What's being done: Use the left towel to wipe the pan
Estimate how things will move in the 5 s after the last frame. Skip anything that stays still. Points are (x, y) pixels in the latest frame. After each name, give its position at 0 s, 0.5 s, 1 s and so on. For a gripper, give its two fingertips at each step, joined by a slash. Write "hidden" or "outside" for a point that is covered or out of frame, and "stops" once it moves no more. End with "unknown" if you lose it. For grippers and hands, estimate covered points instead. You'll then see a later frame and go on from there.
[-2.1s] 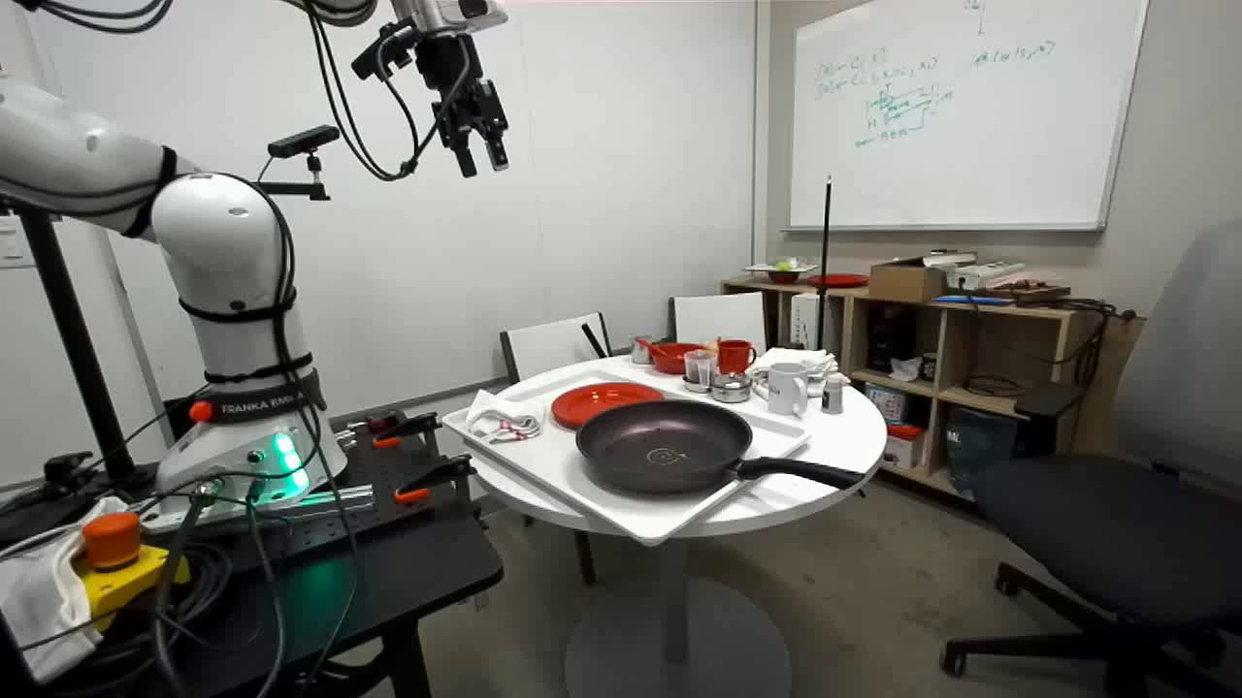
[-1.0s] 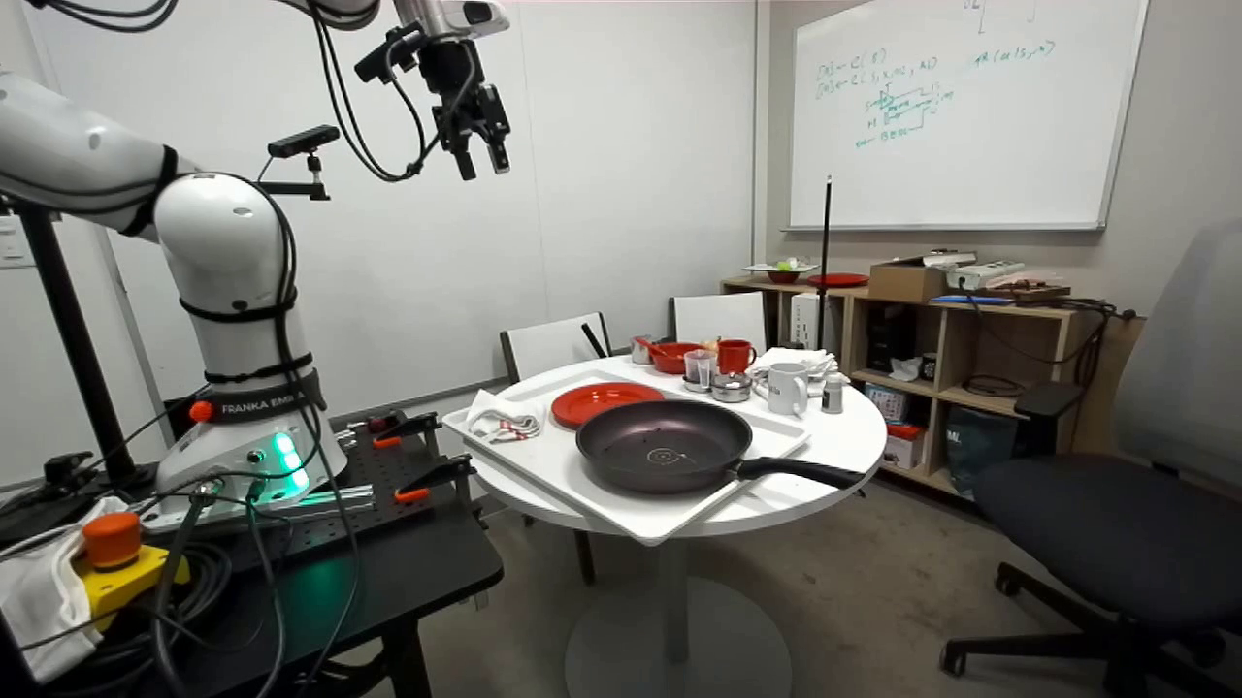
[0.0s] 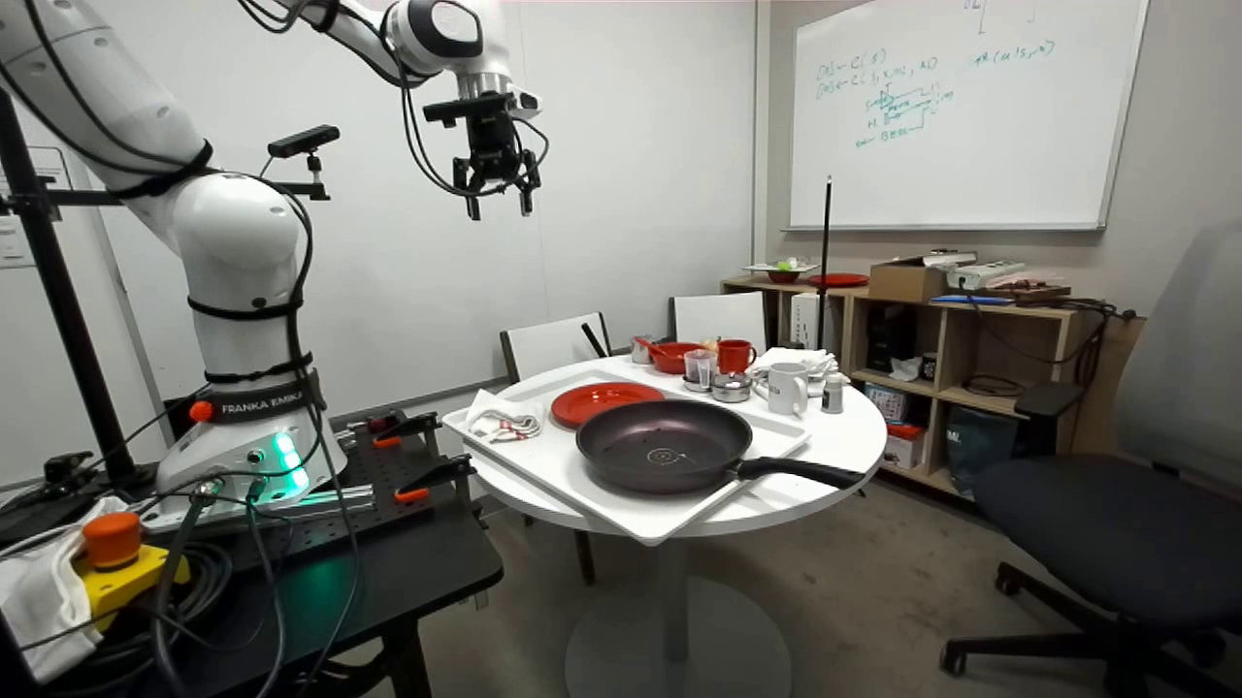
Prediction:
gripper: (527, 217)/(481, 222) (538, 243)/(491, 245) (544, 272)/(499, 273) (540, 301)/(498, 297) (541, 300)/(499, 297) (539, 319)/(497, 315) (527, 352)/(485, 347) (521, 382)/(479, 380) (516, 399)/(474, 399) (525, 407)/(485, 409) (537, 416)/(498, 421)

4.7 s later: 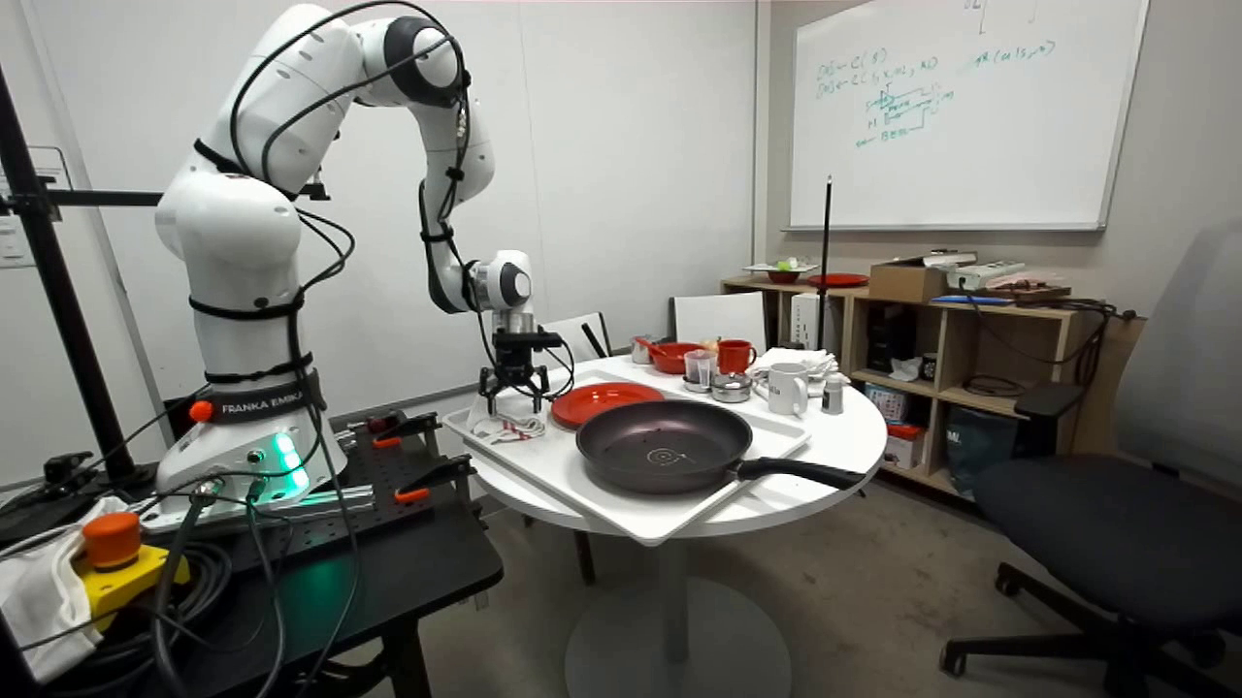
white towel with red pattern: (503, 417) (503, 417) (506, 417) (508, 415) (508, 403) (519, 354) (561, 316) (598, 326) (635, 335) (654, 359) (657, 370)
gripper: (536, 413)/(496, 417) (535, 416)/(497, 421) (529, 419)/(498, 423) (516, 421)/(508, 422) (513, 406)/(508, 407) (518, 346)/(513, 347) (559, 308)/(553, 309) (604, 302)/(599, 302) (632, 325)/(627, 324) (643, 365)/(638, 363) (645, 369)/(640, 367)

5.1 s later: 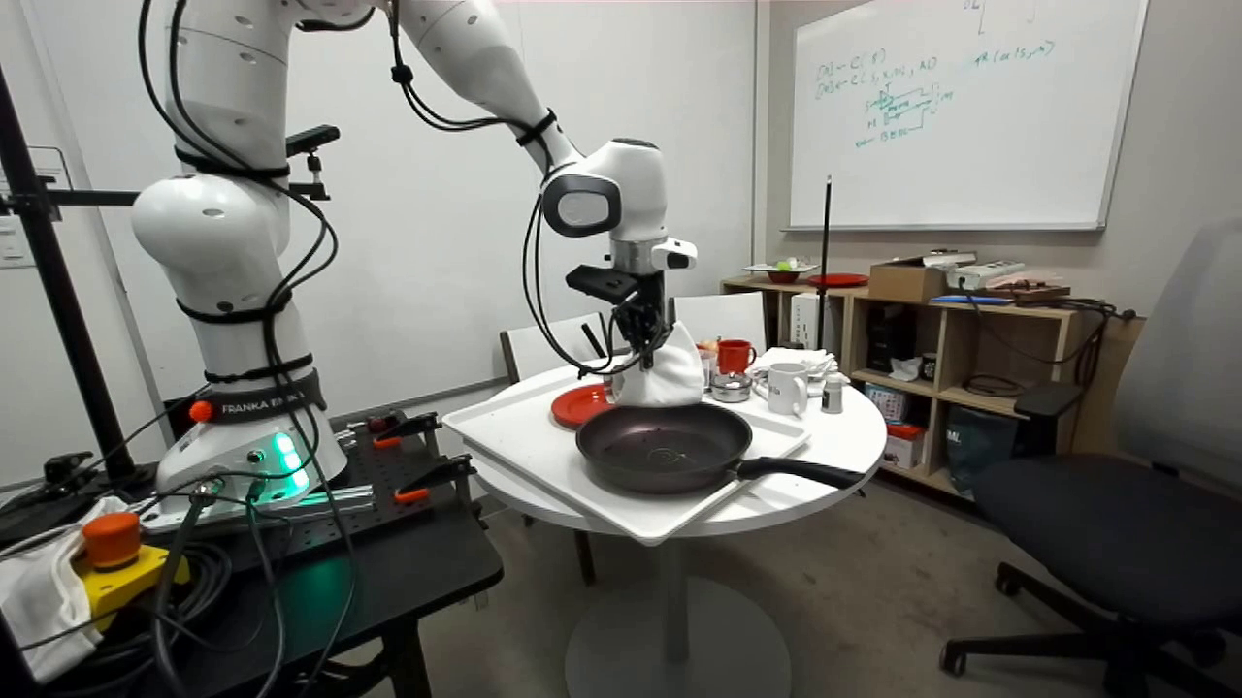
white towel with red pattern: (658, 370) (667, 401) (678, 423) (688, 445) (667, 443) (644, 441) (621, 438) (630, 445) (629, 448) (631, 442) (633, 434)
gripper: (647, 370)/(642, 368) (659, 397)/(655, 394) (662, 433)/(658, 431) (685, 452)/(681, 450) (675, 445)/(670, 443) (644, 440)/(639, 438) (614, 448)/(609, 446) (620, 463)/(614, 461) (620, 468)/(614, 466) (610, 459)/(604, 457) (624, 440)/(618, 439)

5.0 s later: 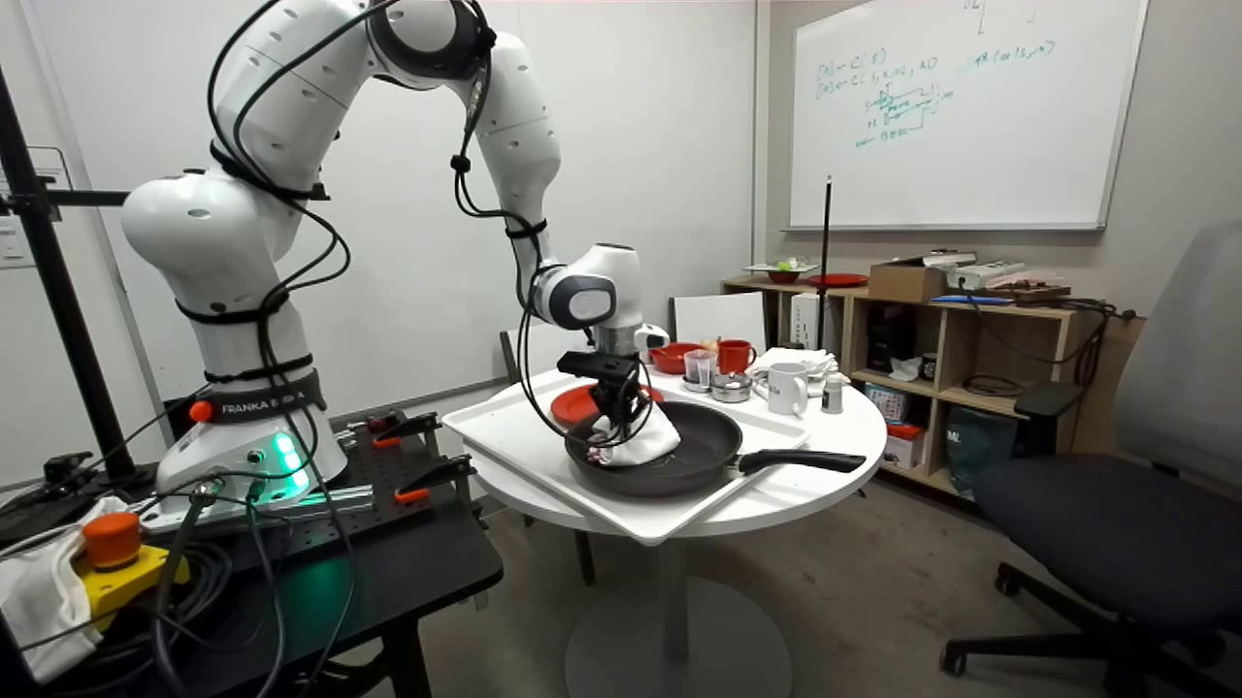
white towel with red pattern: (633, 434) (657, 439) (681, 443) (697, 444) (697, 439) (691, 435) (667, 429) (639, 432) (624, 440) (618, 448) (629, 453)
gripper: (624, 440)/(618, 439) (672, 435)/(667, 432) (693, 449)/(689, 446) (698, 461)/(693, 458) (702, 454)/(697, 451) (689, 443)/(684, 441) (660, 438)/(655, 436) (634, 441)/(629, 439) (616, 452)/(610, 450) (611, 464)/(606, 462) (621, 473)/(615, 471)

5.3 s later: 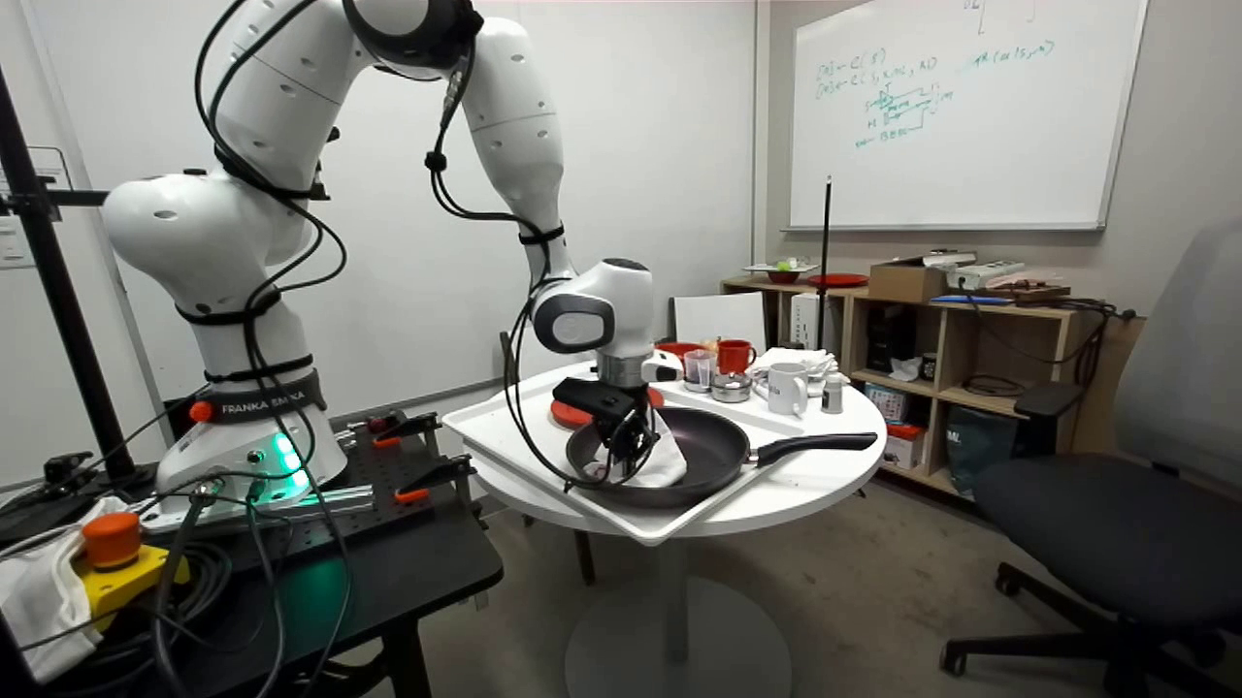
white towel with red pattern: (637, 454) (659, 446) (682, 439) (676, 406) (629, 379) (575, 382) (527, 397) (505, 411) (512, 422) (521, 428) (525, 433)
gripper: (629, 477)/(624, 474) (655, 475)/(649, 472) (674, 460)/(669, 458) (670, 409)/(665, 408) (622, 380)/(617, 380) (568, 371)/(563, 371) (529, 392)/(523, 393) (510, 407)/(504, 409) (524, 413)/(517, 414) (539, 429)/(533, 430) (549, 434)/(544, 436)

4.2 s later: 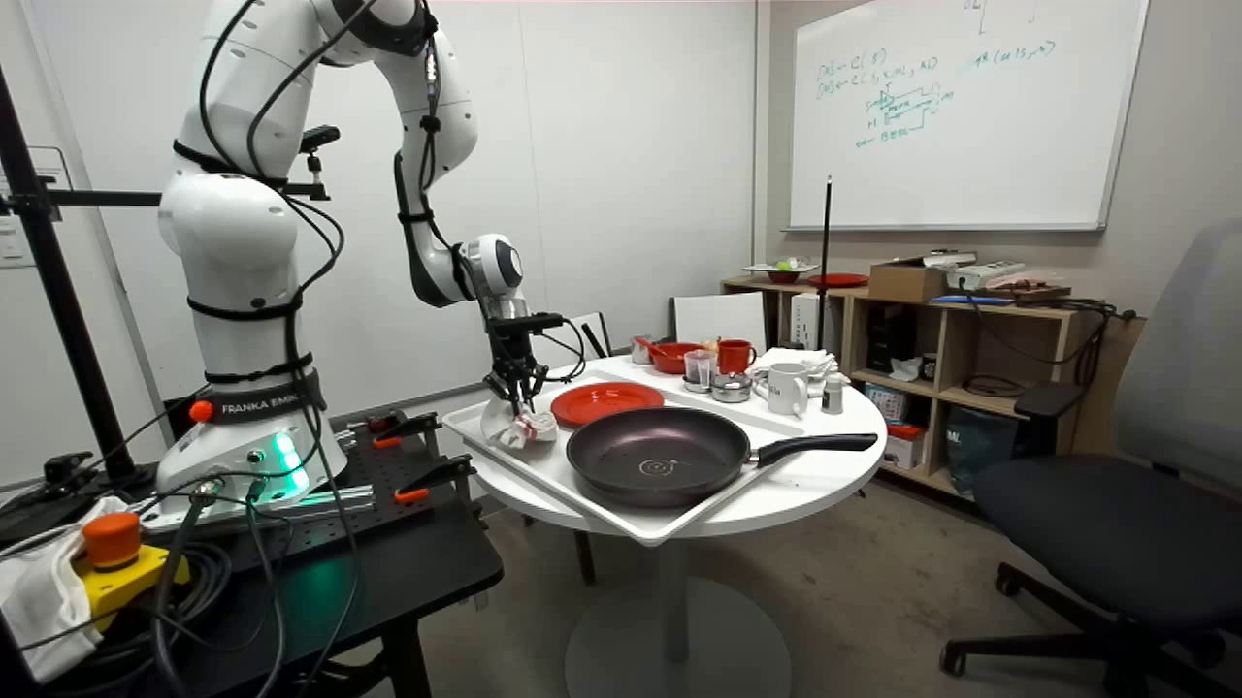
gripper: (530, 419)/(524, 420) (545, 433)/(539, 434) (549, 434)/(543, 436) (544, 438)/(538, 439) (540, 436)/(535, 437) (537, 435)/(533, 436) (540, 432)/(524, 436) (546, 425)/(514, 431) (546, 421)/(514, 428) (550, 393)/(513, 402) (556, 361)/(514, 369)

